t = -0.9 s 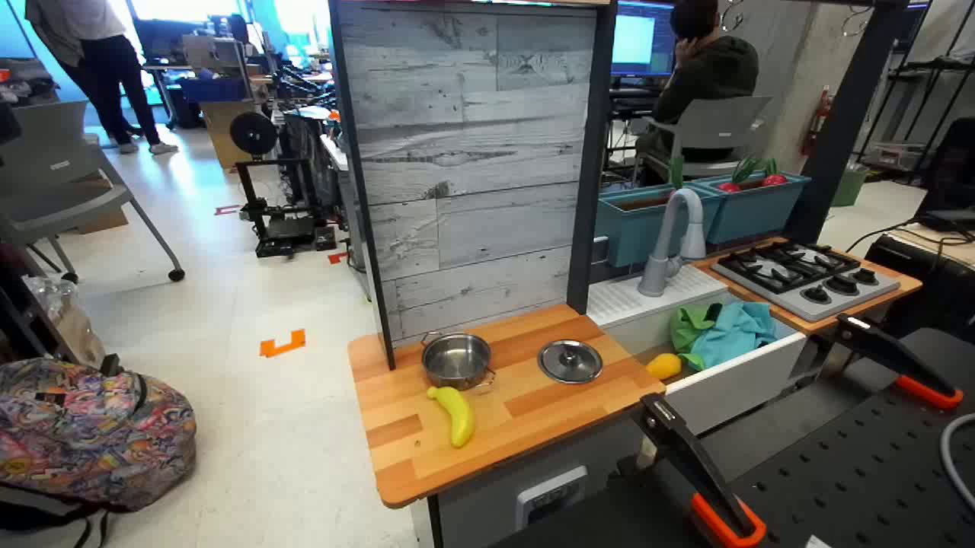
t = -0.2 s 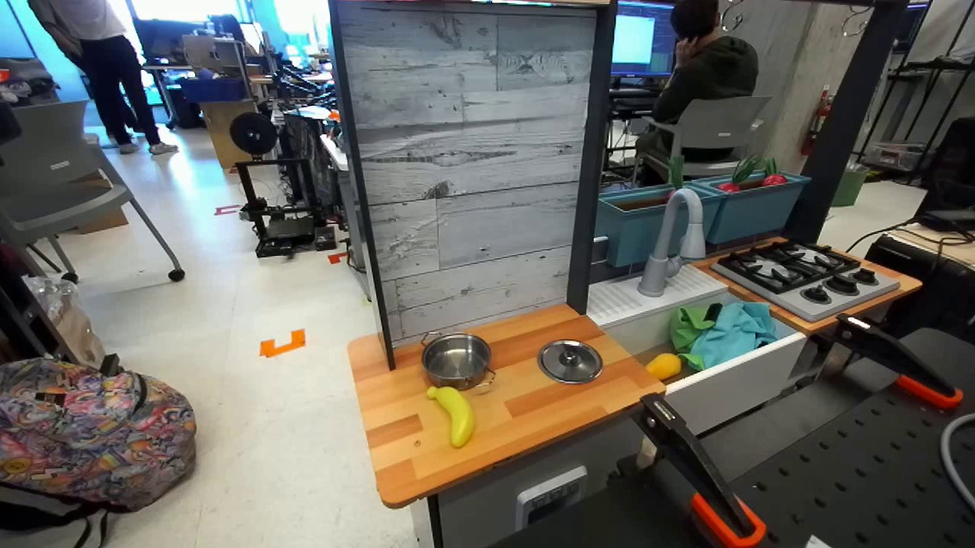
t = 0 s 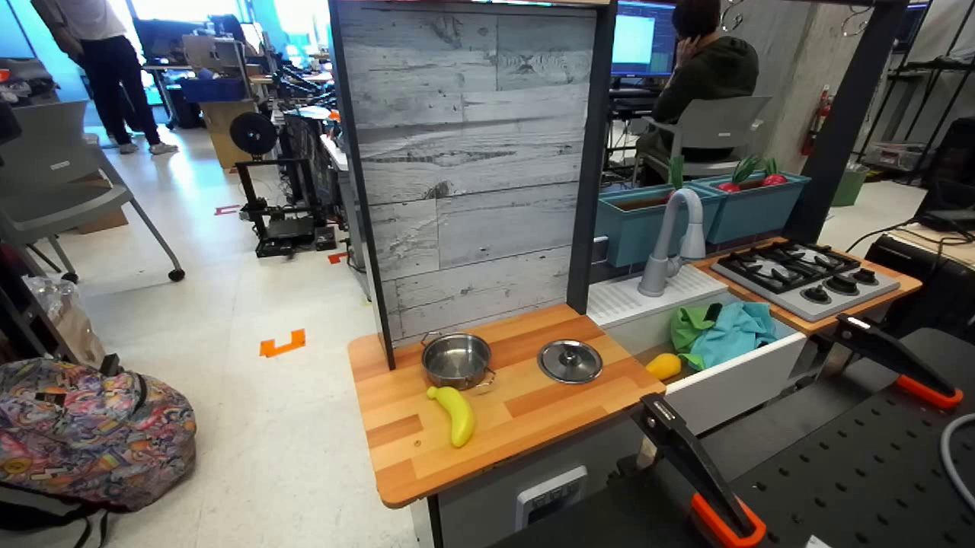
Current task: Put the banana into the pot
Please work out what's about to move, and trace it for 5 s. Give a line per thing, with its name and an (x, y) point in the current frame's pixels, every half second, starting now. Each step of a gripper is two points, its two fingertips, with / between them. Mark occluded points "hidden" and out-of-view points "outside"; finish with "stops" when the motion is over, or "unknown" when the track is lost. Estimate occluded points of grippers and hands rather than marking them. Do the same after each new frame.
gripper: outside outside outside (728, 84)/(681, 82) (725, 80)/(678, 78) (658, 140)/(617, 148) (594, 226)/(565, 249) (536, 306)/(508, 336) (508, 347)/(476, 377) (508, 355)/(472, 388) (509, 357)/(473, 390)

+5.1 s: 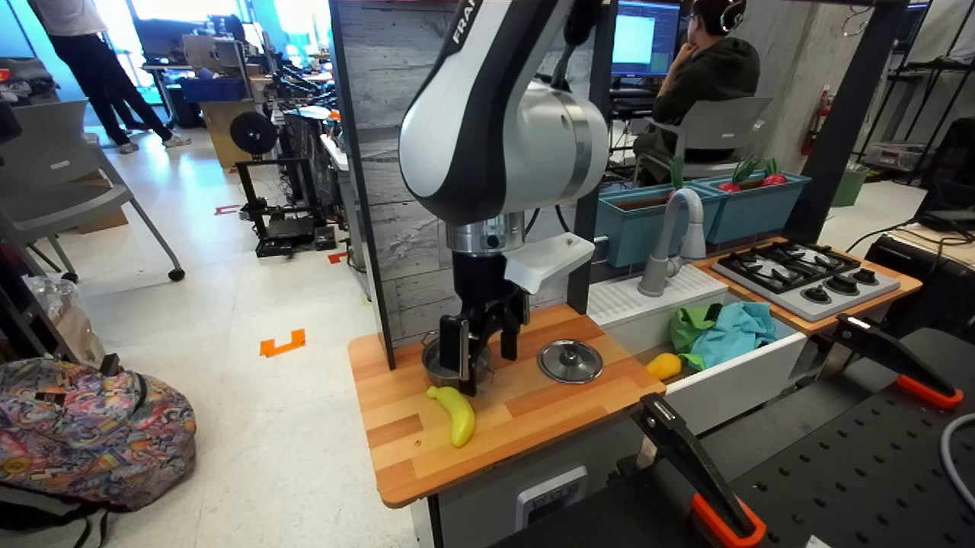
yellow toy banana: (456, 414) (456, 414) (456, 414) (444, 419) (433, 424) (428, 406) (434, 379) (444, 359) (454, 339) (453, 353) (460, 357)
gripper: (509, 359)/(472, 392) (499, 381)/(455, 415) (484, 396)/(430, 425) (474, 420)/(440, 438) (456, 426)/(439, 434) (443, 421)/(426, 430) (460, 366)/(444, 373) (474, 345)/(459, 351) (474, 339)/(461, 345) (471, 359)/(458, 365) (479, 356)/(444, 375)

